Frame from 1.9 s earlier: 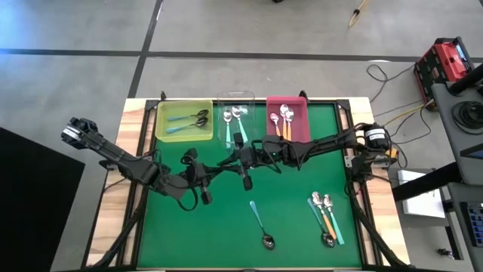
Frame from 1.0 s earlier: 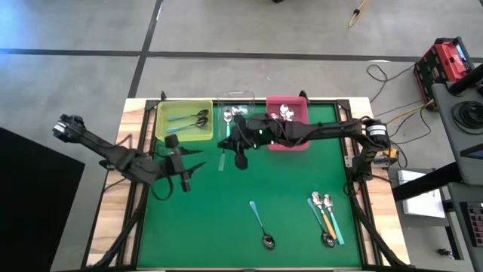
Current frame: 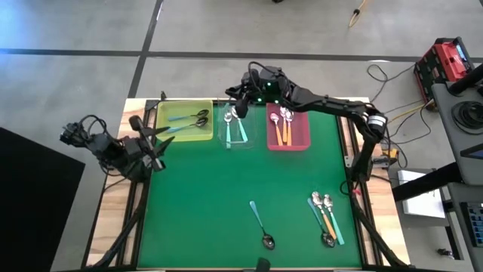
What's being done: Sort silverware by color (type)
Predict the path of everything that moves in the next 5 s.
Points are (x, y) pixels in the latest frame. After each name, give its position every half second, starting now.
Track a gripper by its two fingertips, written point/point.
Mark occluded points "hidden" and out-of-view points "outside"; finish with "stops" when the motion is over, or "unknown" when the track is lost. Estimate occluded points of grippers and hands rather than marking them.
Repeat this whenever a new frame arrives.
silver spoon with mint handle: (229, 102) (229, 102) (230, 102) (232, 108) (234, 116) (235, 122) (234, 123) (234, 125) (234, 127) stops
robot's right gripper: (226, 91)/(227, 91) (216, 91)/(216, 90) (221, 87)/(221, 87) (228, 97)/(228, 97) (228, 104)/(228, 104) (229, 109)/(229, 109) stops

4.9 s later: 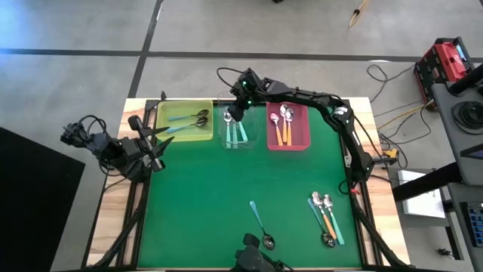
robot's left gripper: (170, 129)/(174, 137) (170, 129)/(174, 137) (170, 129)/(174, 137) (170, 129)/(174, 137) (170, 129)/(174, 137) (170, 129)/(174, 136) (170, 129)/(174, 136) (170, 129)/(174, 136) (172, 138)/(175, 147) (205, 165)/(205, 174) (239, 203)/(236, 210)
robot's right gripper: (228, 109)/(230, 107) (228, 110)/(230, 106) (228, 109)/(231, 105) (227, 109)/(231, 104) (228, 109)/(232, 104) (228, 109)/(233, 104) (228, 109)/(233, 104) (230, 107)/(235, 102) (251, 154)/(256, 147) (270, 198)/(272, 187) (282, 215)/(284, 203)

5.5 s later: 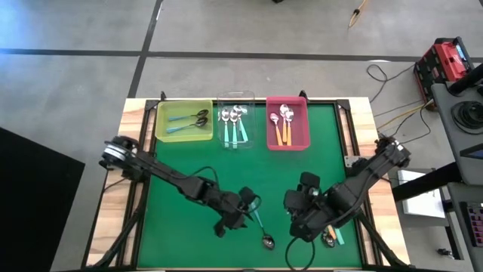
black spoon with blue handle: (263, 227) (263, 227) (263, 227) (263, 227) (263, 227) (262, 227) (261, 224) (255, 214) (231, 172) (209, 133) (188, 114)
robot's left gripper: (252, 220)/(248, 226) (262, 225)/(256, 230) (265, 223)/(260, 227) (264, 224)/(260, 228) (263, 226)/(261, 228) (263, 227)/(262, 227) (263, 227)/(263, 227) (261, 219)/(261, 219) (236, 177)/(236, 177) (209, 133)/(209, 133) (189, 116)/(189, 116)
robot's right gripper: (289, 210)/(292, 198) (291, 200)/(294, 188) (291, 199)/(294, 187) (290, 199)/(294, 187) (290, 198)/(293, 186) (290, 198)/(293, 186) (289, 198)/(293, 186) (288, 197)/(292, 185) (284, 193)/(288, 181) (273, 177)/(277, 166) (269, 159)/(271, 148)

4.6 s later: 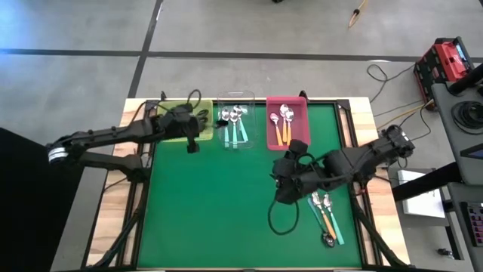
black spoon with blue handle: (205, 125) (188, 115) stops
robot's left gripper: (206, 128)/(206, 128) (186, 114)/(186, 114) (183, 120)/(183, 120) (185, 119)/(185, 119) (188, 117)/(188, 118) (188, 115)/(188, 116) (191, 114)/(192, 116) (197, 120)/(198, 122) (207, 119)/(208, 121) (211, 122)/(211, 124) (214, 130)/(215, 132)
robot's right gripper: (272, 174)/(275, 162) (268, 157)/(271, 146) (268, 149)/(271, 138) (268, 146)/(271, 135) (267, 146)/(270, 135) (267, 146)/(270, 135) (266, 146)/(270, 135) (265, 150)/(270, 140) (270, 165)/(276, 157) (279, 191)/(286, 185) (290, 207)/(298, 200)

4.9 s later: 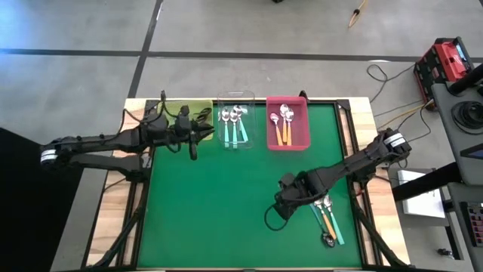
silver spoon with orange handle: (324, 215) (324, 215) (324, 215) (324, 215) (324, 215) (323, 215) (323, 216) (317, 210) (311, 201) (294, 186) (266, 159)
robot's left gripper: (214, 127)/(214, 129) (209, 141)/(209, 143) (201, 150)/(200, 152) stops
robot's right gripper: (288, 205)/(295, 198) (302, 218)/(310, 212) (313, 224)/(321, 218) (321, 218)/(329, 212) (320, 218)/(328, 212) (320, 216)/(326, 212) (320, 215)/(324, 212) (320, 214)/(321, 213) (317, 206)/(318, 205) (292, 184)/(293, 183) (263, 159)/(263, 158)

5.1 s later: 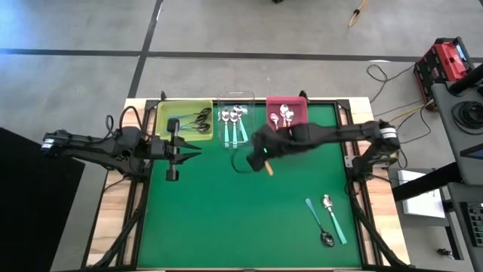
silver spoon with orange handle: (261, 154) (273, 118) (290, 118) (296, 120) (296, 121) (297, 126) stops
robot's right gripper: (259, 152)/(260, 151) (268, 116)/(269, 116) (289, 113)/(290, 113) (295, 115)/(296, 115) (295, 117)/(296, 117) (296, 122)/(296, 121) (294, 121)/(295, 121) (293, 121)/(295, 120) (291, 119)/(297, 117) (278, 120)/(283, 117) (269, 164)/(274, 159)

